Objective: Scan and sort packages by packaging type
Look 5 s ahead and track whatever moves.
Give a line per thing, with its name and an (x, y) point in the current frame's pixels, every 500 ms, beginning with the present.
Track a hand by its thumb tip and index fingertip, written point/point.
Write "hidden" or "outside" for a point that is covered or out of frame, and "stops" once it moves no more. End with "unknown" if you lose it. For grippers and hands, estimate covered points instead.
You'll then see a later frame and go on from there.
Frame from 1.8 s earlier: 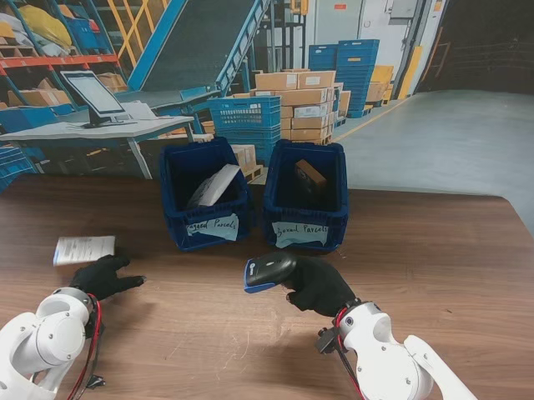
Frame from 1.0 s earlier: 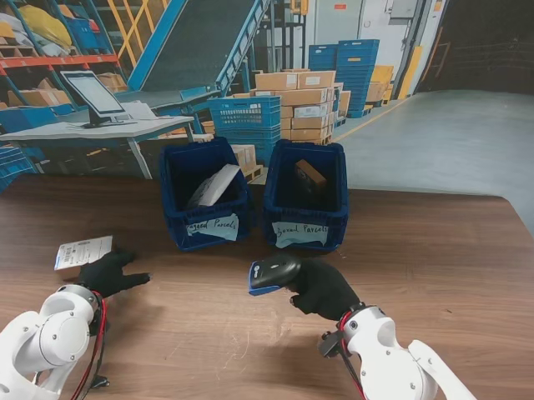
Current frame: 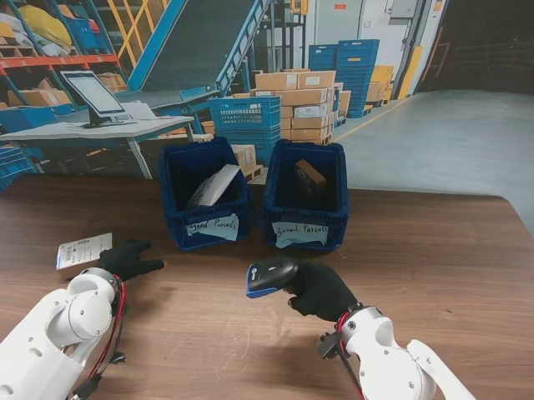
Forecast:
small cardboard box with white label: (85, 255) (85, 254) (85, 253) (86, 253) (87, 253) (87, 253) (87, 260) (87, 266) stops
black and blue barcode scanner: (286, 284) (285, 284) (280, 283) (273, 281) (268, 278) stops
left hand: (164, 264)/(149, 245) (165, 258)/(149, 240) (146, 255)/(128, 236) (119, 253)/(99, 232) (112, 251)/(94, 225) (116, 255)/(100, 228) (119, 264)/(100, 236) (119, 265)/(99, 240) (112, 271)/(87, 246) stops
right hand: (285, 288)/(286, 274) (283, 288)/(285, 274) (279, 287)/(280, 273) (272, 285)/(273, 271) (266, 281)/(268, 268) stops

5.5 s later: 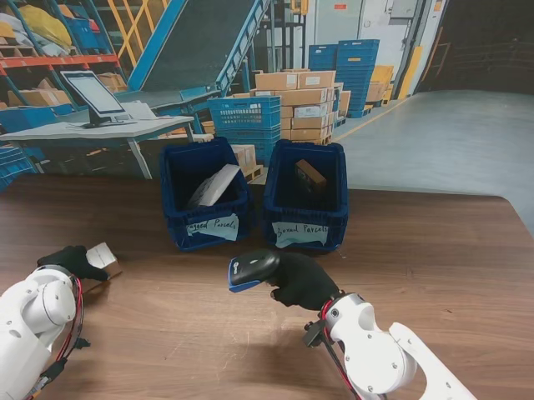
small cardboard box with white label: (91, 269) (99, 271) (103, 268) (106, 260) (134, 254) (182, 261) (220, 279) (242, 295) (254, 300) (258, 300) (261, 298)
black and blue barcode scanner: (269, 277) (270, 277) (273, 277) (277, 275) (286, 273) (300, 272) (306, 270) (308, 268) (312, 267) (316, 266) (316, 269)
left hand: (108, 277)/(84, 248) (116, 280)/(88, 247) (119, 277)/(89, 242) (124, 270)/(92, 232) (152, 269)/(124, 226) (198, 282)/(177, 230) (230, 305)/(222, 248) (250, 322)/(251, 264) (261, 325)/(265, 270) (266, 324)/(270, 272) (268, 320)/(273, 273)
right hand: (267, 281)/(269, 267) (269, 281)/(270, 267) (271, 281)/(273, 267) (275, 278)/(277, 265) (285, 277)/(286, 263) (298, 277)/(299, 263) (305, 275)/(305, 261) (306, 273)/(306, 259) (310, 272)/(310, 258) (313, 271)/(314, 257) (314, 274)/(315, 259)

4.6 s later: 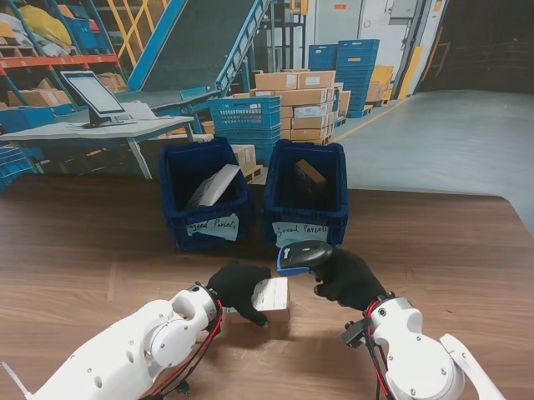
black and blue barcode scanner: (316, 267) (316, 269) (315, 269) (311, 265) (303, 264) (298, 273) (291, 280) (284, 286) (279, 288) (278, 288) (289, 277)
left hand: (267, 323)/(270, 271) (268, 319)/(274, 273) (271, 324)/(278, 279) (270, 307)/(270, 259) (241, 301)/(238, 256) (221, 302)/(218, 258) (217, 304)/(215, 262) (215, 307)/(214, 266) (213, 311)/(213, 270) (213, 313)/(213, 273) (225, 314)/(229, 272)
right hand: (314, 272)/(315, 258) (314, 274)/(315, 260) (312, 274)/(313, 260) (311, 270)/(310, 256) (303, 268)/(301, 256) (296, 277)/(295, 264) (288, 284)/(288, 271) (281, 289)/(281, 276) (277, 291)/(277, 278) (275, 291)/(275, 278) (287, 279)/(287, 267)

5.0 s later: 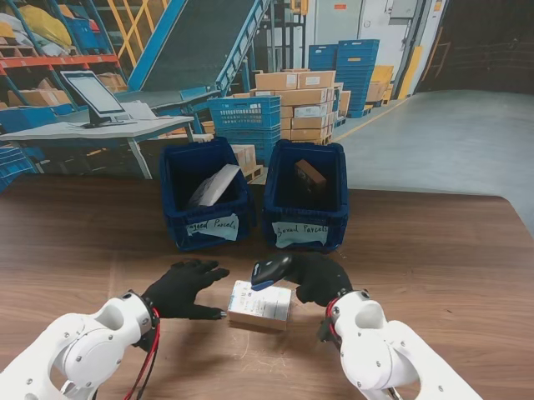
small cardboard box with white label: (259, 306) (259, 307) (259, 307) (259, 307) (261, 306) (260, 303) (258, 300) (267, 270) (278, 233) (289, 195) (297, 184)
black and blue barcode scanner: (289, 277) (307, 270) (318, 270) (322, 273) (324, 275) (325, 278) (323, 279) (324, 279) (325, 279) stops
left hand: (225, 314)/(229, 272) (247, 321)/(252, 273) (254, 324)/(262, 275) (256, 327)/(266, 276) (256, 325)/(268, 278) (258, 323)/(266, 276) (257, 323)/(260, 274) (268, 293)/(265, 244) (281, 255)/(273, 208) (295, 218)/(280, 172) (303, 205)/(290, 161)
right hand: (287, 279)/(287, 267) (306, 273)/(306, 260) (317, 274)/(316, 261) (321, 276)/(321, 264) (322, 279)/(323, 266) (322, 281)/(323, 269) (321, 282)/(322, 270) (321, 283)/(322, 270) (322, 283)/(323, 270) stops

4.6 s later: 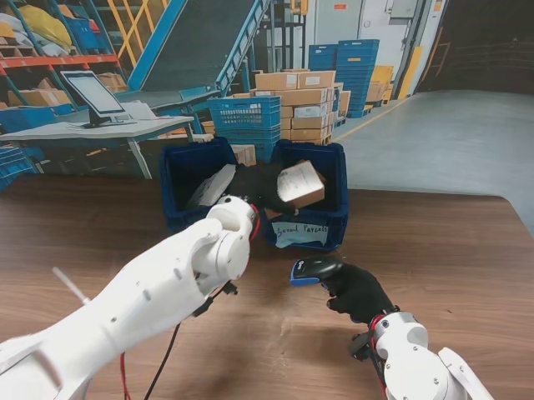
small cardboard box with white label: (291, 189) (298, 183) (306, 176) (310, 172) (307, 180) (305, 198) stops
black and blue barcode scanner: (326, 279) (330, 279) (333, 280) (336, 280) (336, 280) (337, 282) (342, 275) (347, 262) (354, 257) (361, 252) (372, 252)
left hand: (297, 212)/(281, 167) (304, 203)/(292, 159) (311, 195)/(302, 152) (316, 187)/(311, 146) (315, 180)/(314, 147) (323, 178)/(312, 146) (306, 185)/(291, 154) (279, 215)/(265, 188) (256, 249)/(246, 219) (247, 277)/(242, 248) (246, 287)/(242, 257)
right hand: (323, 283)/(325, 270) (327, 283)/(328, 270) (330, 283)/(332, 271) (333, 283)/(334, 271) (332, 284)/(334, 271) (334, 286)/(335, 273) (339, 278)/(341, 266) (344, 266)/(346, 254) (351, 261)/(352, 249) (358, 257)/(360, 245) (368, 256)/(372, 245)

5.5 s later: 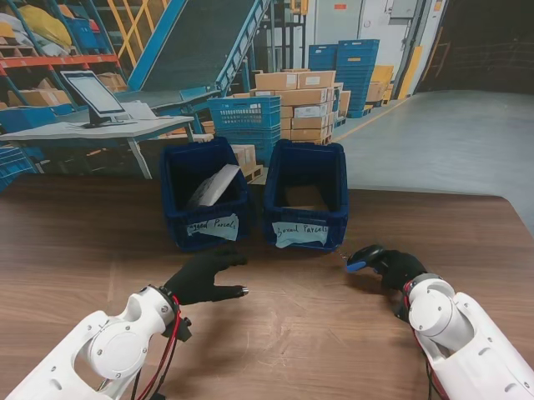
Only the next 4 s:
black and blue barcode scanner: (379, 266) (381, 273) (381, 275) stops
left hand: (248, 291)/(246, 261) (249, 292)/(248, 262) (248, 292)/(248, 262) (246, 290)/(246, 261) (243, 285)/(241, 258) (239, 280)/(236, 255) (233, 273)/(231, 249) (227, 273)/(228, 249) (211, 282)/(209, 259)
right hand: (375, 269)/(380, 256) (378, 275)/(382, 262) (376, 276)/(382, 262) (373, 271)/(381, 258) (374, 262)/(384, 251) (375, 253)/(387, 244) (358, 242)/(367, 231) (329, 256)/(334, 235) (301, 280)/(305, 255)

